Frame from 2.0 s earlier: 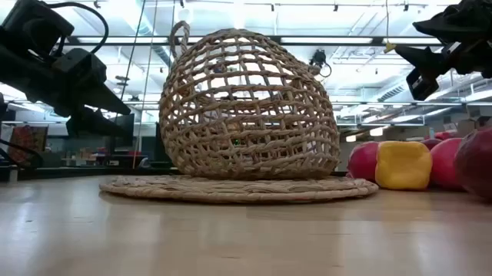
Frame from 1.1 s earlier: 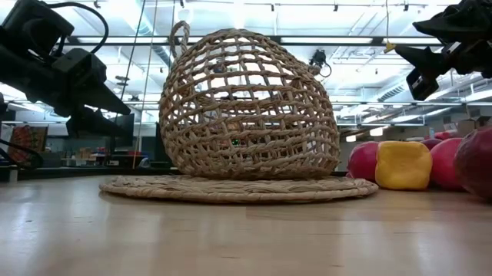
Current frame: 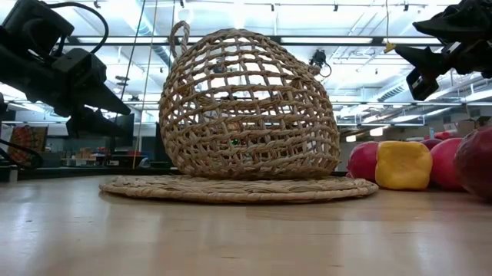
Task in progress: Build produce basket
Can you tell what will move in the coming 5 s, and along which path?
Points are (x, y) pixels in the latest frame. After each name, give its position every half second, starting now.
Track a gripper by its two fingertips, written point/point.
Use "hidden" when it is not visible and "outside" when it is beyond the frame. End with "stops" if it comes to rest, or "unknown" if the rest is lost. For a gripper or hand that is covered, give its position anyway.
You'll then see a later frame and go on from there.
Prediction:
robot's right gripper: (408, 33)/(392, 54) (408, 33)/(392, 54) (401, 37)/(387, 57) (387, 25)/(383, 43) (386, 8)/(380, 29) (381, 50)/(385, 67) (396, 85)/(391, 108) (395, 121)/(383, 129) (395, 131)/(384, 137) (394, 152)/(385, 153) (410, 182)/(393, 178)

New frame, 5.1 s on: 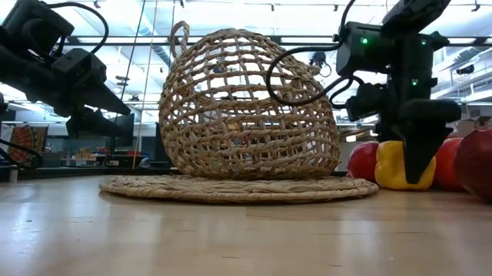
yellow bell pepper: (405, 166) (408, 135) (353, 19) hidden hidden hidden hidden hidden hidden hidden hidden
robot's right gripper: (411, 183)/(394, 179) (410, 142)/(396, 153) outside/(343, 39) outside outside outside outside outside outside outside outside

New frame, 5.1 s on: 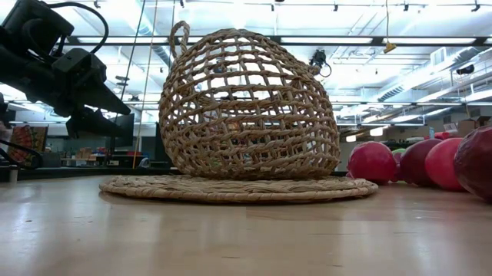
yellow bell pepper: hidden hidden hidden (228, 32) (238, 90) (240, 109) (239, 113) (232, 111) (224, 109) (219, 124) (220, 148)
robot's right gripper: outside outside outside/(248, 18) (213, 26)/(228, 60) (222, 92)/(246, 113) (229, 117)/(254, 132) (216, 110)/(240, 127) (216, 109)/(240, 127) (212, 93)/(231, 120) (208, 85)/(226, 108) (206, 87)/(229, 108)

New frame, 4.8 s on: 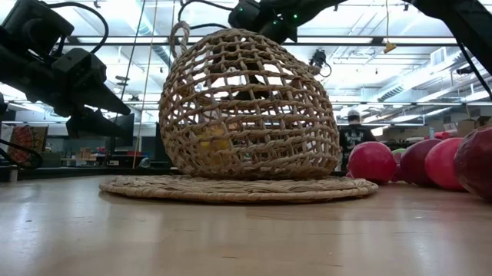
yellow bell pepper: (214, 147) (228, 150) (241, 153) stops
bright red mango: (454, 164) (454, 164) (454, 164) (454, 164) (454, 164) (454, 164) (454, 164) (454, 164) (454, 164) (443, 165) (435, 165)
robot's right gripper: (205, 86)/(227, 108) (205, 86)/(227, 108) (200, 71)/(223, 102) (227, 31)/(248, 56) (300, 11)/(315, 35) (355, 45)/(368, 52) (398, 74)/(405, 83) (442, 94)/(440, 104) (450, 132)/(463, 135) (448, 163)/(468, 168) (433, 171)/(451, 177)

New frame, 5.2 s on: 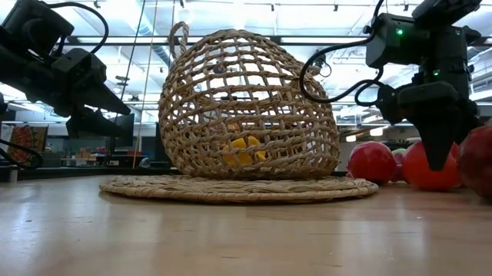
bright red mango: (434, 165) (404, 98) hidden hidden hidden hidden hidden (245, 4) (248, 3) stops
robot's right gripper: (433, 171)/(450, 177) (401, 83)/(410, 119) outside outside outside outside outside (234, 13)/(244, 5) (242, 5)/(261, 32) outside/(241, 17) outside/(240, 1)

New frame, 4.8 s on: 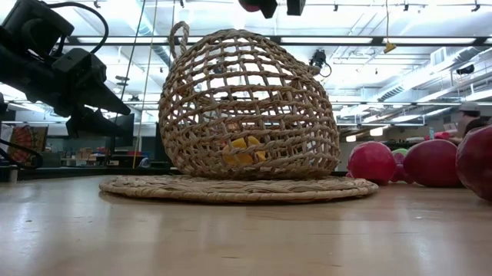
bright red mango: (254, 0) (248, 8) (245, 19) (249, 30) (252, 42) (248, 60) (248, 70) (239, 67) (237, 76) (239, 92) (241, 108)
robot's right gripper: outside/(240, 2) outside/(241, 4) outside/(239, 34) (237, 21)/(250, 55) (249, 55)/(267, 74) (235, 57)/(251, 71) (240, 77)/(254, 83) (228, 70)/(241, 76) (230, 72)/(244, 77) (240, 97)/(251, 100) (244, 118)/(248, 115)

